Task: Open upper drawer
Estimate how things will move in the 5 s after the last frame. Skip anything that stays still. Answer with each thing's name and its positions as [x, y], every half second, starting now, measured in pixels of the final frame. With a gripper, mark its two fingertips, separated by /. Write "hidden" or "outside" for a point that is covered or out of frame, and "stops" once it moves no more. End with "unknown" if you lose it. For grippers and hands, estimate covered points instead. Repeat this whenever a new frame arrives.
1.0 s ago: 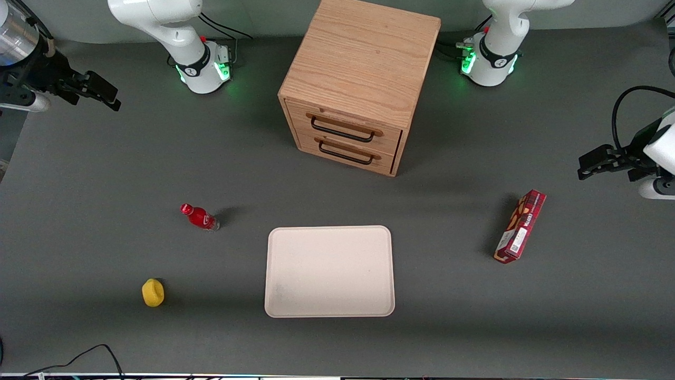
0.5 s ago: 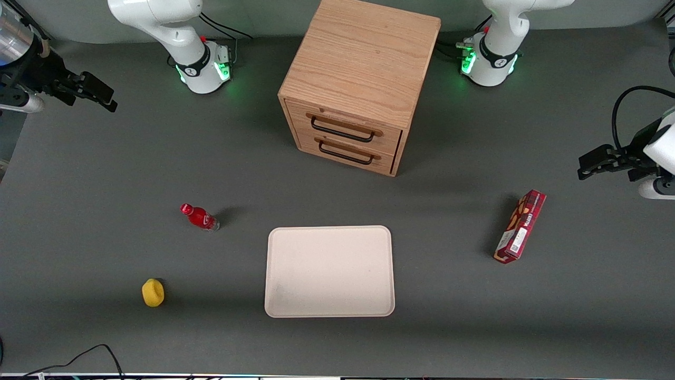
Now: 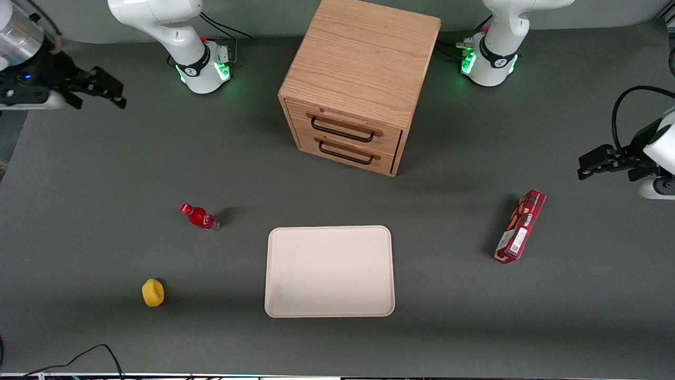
wooden upper drawer with black handle: [354, 83] [354, 83] [354, 83] [354, 83] [354, 83] [354, 83] [354, 83] [353, 88] [346, 109] [341, 125] [337, 140]
gripper: [82, 106]/[123, 106] [183, 100]/[216, 77] [253, 128]/[274, 95] [301, 156]/[318, 125] [318, 162]/[333, 132] [326, 156]/[340, 126] [328, 159]/[342, 129] [327, 165]/[342, 135] [319, 188]/[335, 159] [312, 205]/[329, 177] [300, 219]/[318, 191]

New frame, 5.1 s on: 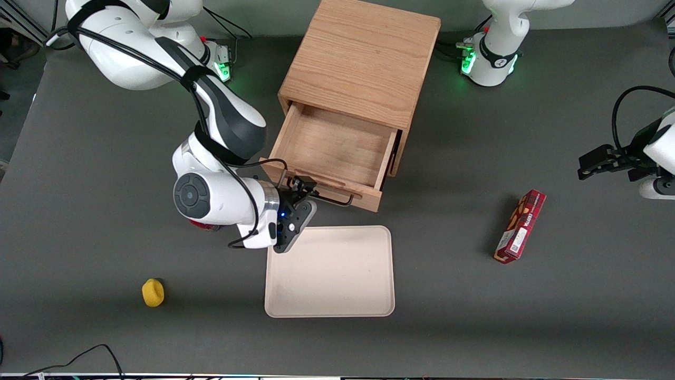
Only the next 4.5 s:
wooden upper drawer with black handle: [335, 144] [335, 145] [334, 147] [333, 149] [333, 149] [332, 153] [328, 166] stops
gripper: [297, 222]/[316, 194] [293, 231]/[313, 203] [294, 231]/[314, 203] [297, 229]/[316, 201] [298, 229]/[317, 201] [295, 233]/[314, 205] [285, 247]/[306, 220] [262, 240]/[287, 208] [168, 166]/[211, 140] [56, 71]/[105, 65]

